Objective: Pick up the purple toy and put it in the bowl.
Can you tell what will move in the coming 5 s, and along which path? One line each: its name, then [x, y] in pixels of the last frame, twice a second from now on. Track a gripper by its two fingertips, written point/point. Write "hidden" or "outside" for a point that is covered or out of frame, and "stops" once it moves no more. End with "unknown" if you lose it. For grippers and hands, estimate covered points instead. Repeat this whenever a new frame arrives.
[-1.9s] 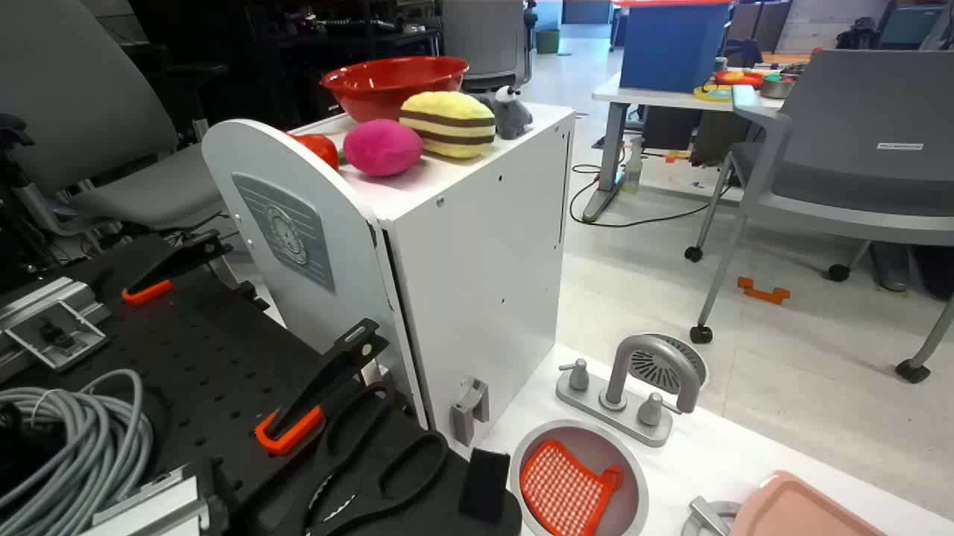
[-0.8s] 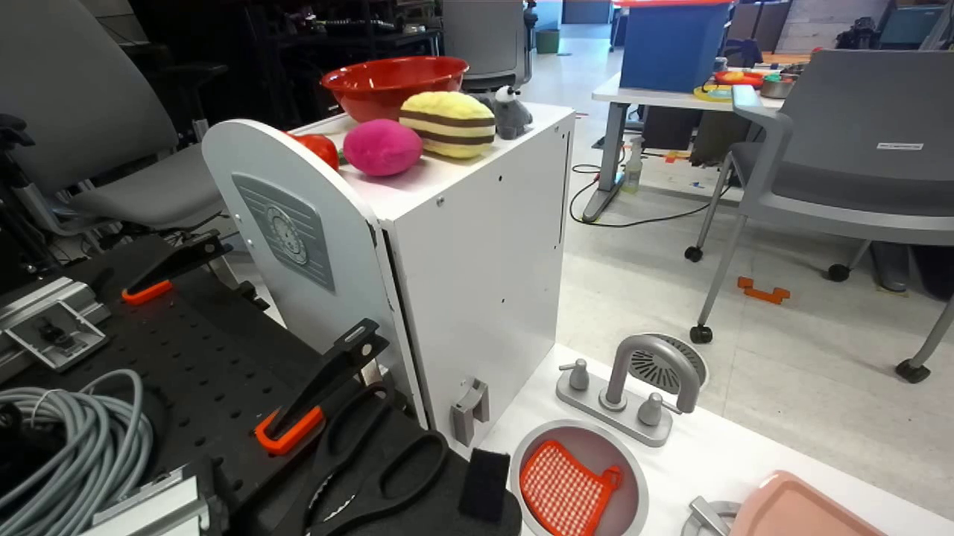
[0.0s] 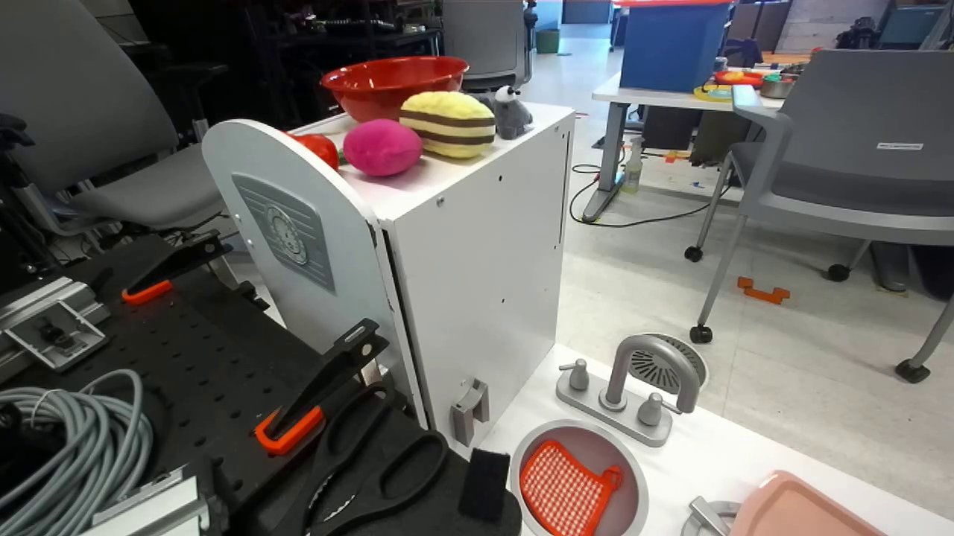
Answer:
black robot gripper: outside outside outside outside outside outside outside outside outside [331, 45]/[310, 55] [361, 65]/[335, 72]

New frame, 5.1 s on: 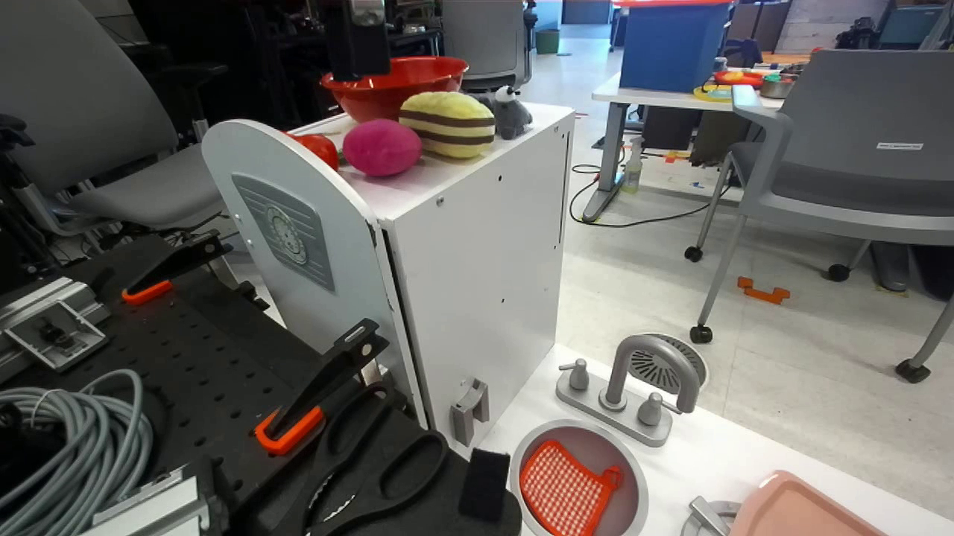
black robot gripper: [373, 73]/[344, 79] [387, 92]/[356, 78] [377, 127]/[367, 101] [378, 150]/[358, 118] [379, 173]/[350, 135] [381, 176]/[349, 136] [358, 167]/[322, 132] [361, 154]/[324, 130] [379, 141]/[341, 131] [399, 120]/[353, 120] [408, 118]/[360, 116]

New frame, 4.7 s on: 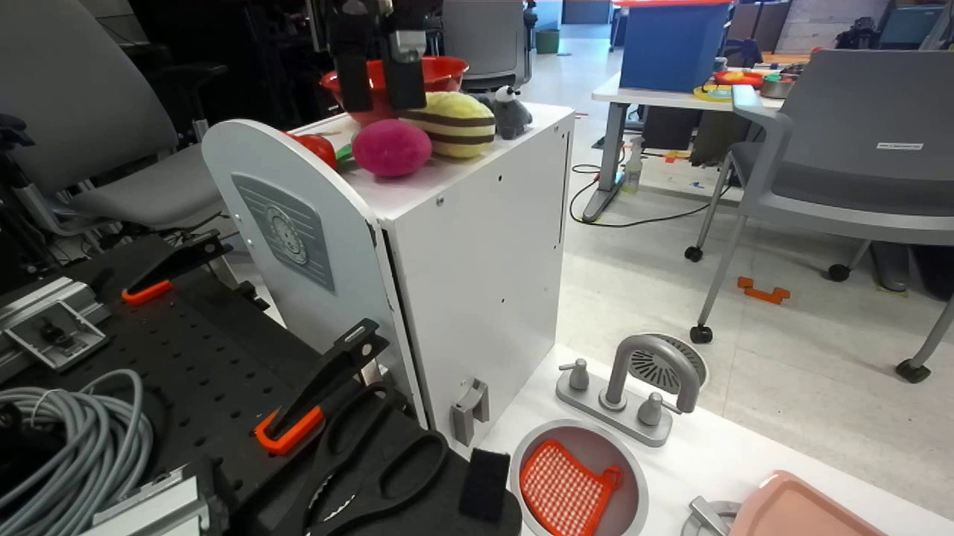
purple plush beet with green leaves: [386, 149] [385, 149] [383, 149] [382, 154] [386, 156] [378, 125] [368, 89] [375, 58] [381, 28] [390, 17] [383, 22]
black robot gripper: [408, 109]/[358, 112] [407, 125]/[361, 121] [406, 142]/[365, 130] [397, 167]/[367, 143] [387, 172]/[373, 151] [381, 140]/[371, 121] [374, 101]/[368, 85] [381, 66]/[375, 53] [387, 32]/[383, 21] [397, 19]/[391, 9] [390, 29]/[384, 18]

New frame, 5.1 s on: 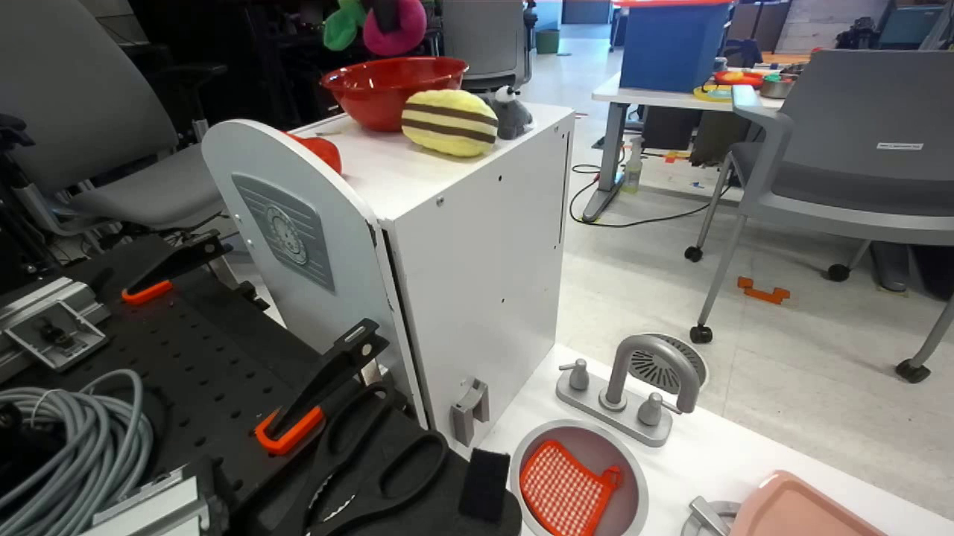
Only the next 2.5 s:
purple plush beet with green leaves: [380, 24] [399, 58] [407, 89] stops
black robot gripper: [388, 33]/[382, 21] [408, 13]/[380, 23] [409, 6]/[378, 15] [407, 3]/[377, 9] outside outside

